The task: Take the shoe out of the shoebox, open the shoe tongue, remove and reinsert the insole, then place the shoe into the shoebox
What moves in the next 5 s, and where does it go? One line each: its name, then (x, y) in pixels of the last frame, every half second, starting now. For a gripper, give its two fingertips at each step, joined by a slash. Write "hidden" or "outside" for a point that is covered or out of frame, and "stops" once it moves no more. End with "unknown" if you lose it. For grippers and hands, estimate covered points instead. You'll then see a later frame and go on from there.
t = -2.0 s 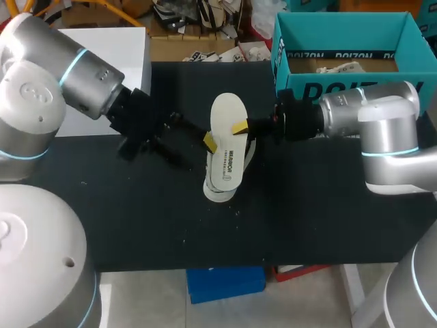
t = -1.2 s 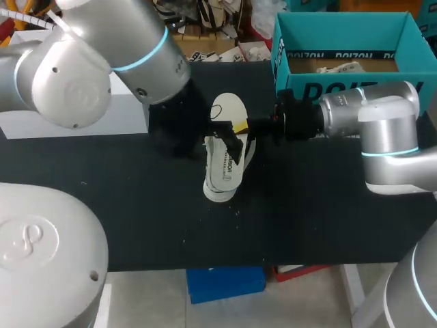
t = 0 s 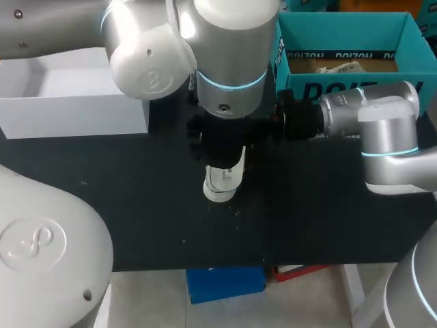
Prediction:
robot's left gripper: (246, 166)/(205, 159) (248, 142)/(208, 136) (252, 110)/(214, 106) (250, 92)/(214, 88) (248, 88)/(212, 87) (240, 116)/(202, 116) (237, 154)/(195, 154) (239, 155)/(197, 157) (221, 147)/(185, 149) (210, 145)/(181, 156) (199, 131)/(182, 157)

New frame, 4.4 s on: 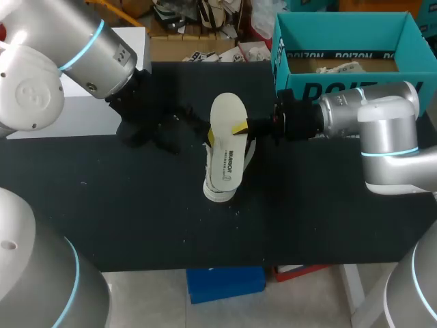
white insole: (229, 141) (229, 141) (229, 141) (229, 141) (229, 141) (228, 142) (226, 143) (224, 144) (215, 152) (196, 171) (180, 186)
robot's left gripper: (213, 145)/(183, 152) (202, 135)/(182, 158) (193, 128)/(185, 158) (188, 128)/(194, 155) (209, 133)/(212, 152) (223, 138)/(224, 147) (229, 140)/(229, 143) (230, 143)/(230, 144) (215, 152)/(215, 153) (189, 174)/(188, 176) (181, 188)/(180, 190)
robot's right gripper: (231, 132)/(231, 133) (231, 132)/(231, 133) (231, 132)/(231, 133) (231, 132)/(231, 133) (231, 132)/(231, 133) (231, 132)/(231, 133) (231, 132)/(231, 133) (232, 130)/(233, 135) (236, 121)/(245, 146) (257, 139)/(271, 167) (269, 157)/(285, 187)

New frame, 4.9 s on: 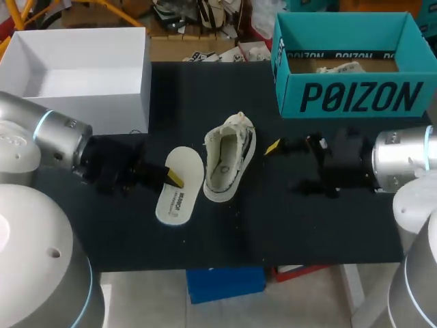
white insole: (180, 185) (180, 190) (186, 189) (201, 180) (212, 174) (218, 168) (221, 162) (226, 159) (225, 163) (225, 163) (227, 160)
robot's left gripper: (182, 185)/(181, 187) (180, 193)/(179, 195) (187, 189)/(186, 191) (206, 182)/(204, 184) (212, 174)/(211, 175) (218, 167)/(217, 169) (222, 161)/(221, 162) (227, 159)/(226, 160) (230, 158)/(220, 166) (222, 173)/(213, 179) (220, 171)/(218, 172)
robot's right gripper: (268, 153)/(284, 183) (276, 165)/(293, 196) (276, 165)/(292, 196) (276, 162)/(293, 193) stops

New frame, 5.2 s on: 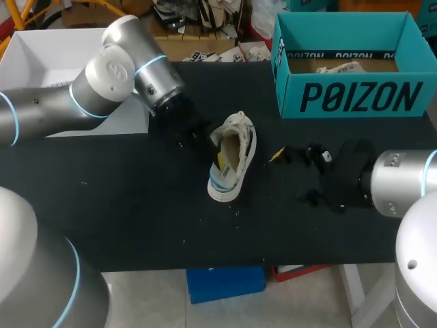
robot's left gripper: (222, 169)/(220, 170) (227, 163)/(225, 164) (232, 160)/(221, 168) (228, 169)/(216, 177) (224, 170)/(223, 171) (226, 174)/(224, 175) (229, 177)/(221, 180) (227, 164)/(206, 172) (218, 174)/(217, 174) (219, 179)/(219, 179) (217, 183)/(217, 183)

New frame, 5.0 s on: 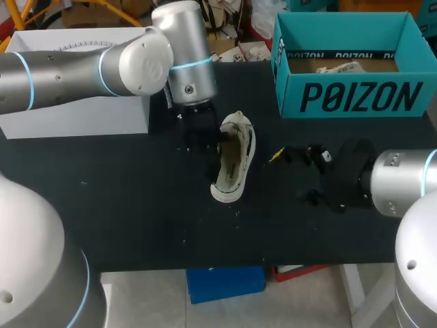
robot's left gripper: (217, 183)/(217, 183) (225, 176)/(225, 176) (222, 182)/(222, 182) (229, 184)/(229, 184) (225, 164)/(225, 164) (213, 150)/(213, 150) (210, 125)/(210, 125) (233, 123)/(233, 123) (230, 149)/(230, 149) (225, 149)/(225, 149) (208, 134)/(195, 147)

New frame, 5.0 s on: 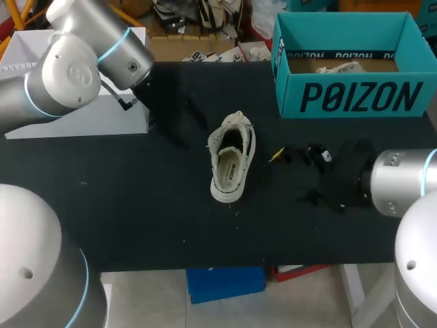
robot's left gripper: (208, 134)/(195, 147) (211, 126)/(187, 152) (196, 110)/(182, 138) (171, 118)/(168, 144) (157, 123)/(154, 152) stops
robot's right gripper: (274, 160)/(293, 191) (274, 160)/(293, 191) (274, 160)/(293, 191) (274, 160)/(293, 191) (274, 160)/(293, 191) (257, 145)/(285, 167) (247, 149)/(283, 156) (243, 145)/(278, 139) (231, 149)/(265, 140) (236, 147)/(266, 141) (244, 148)/(265, 145)

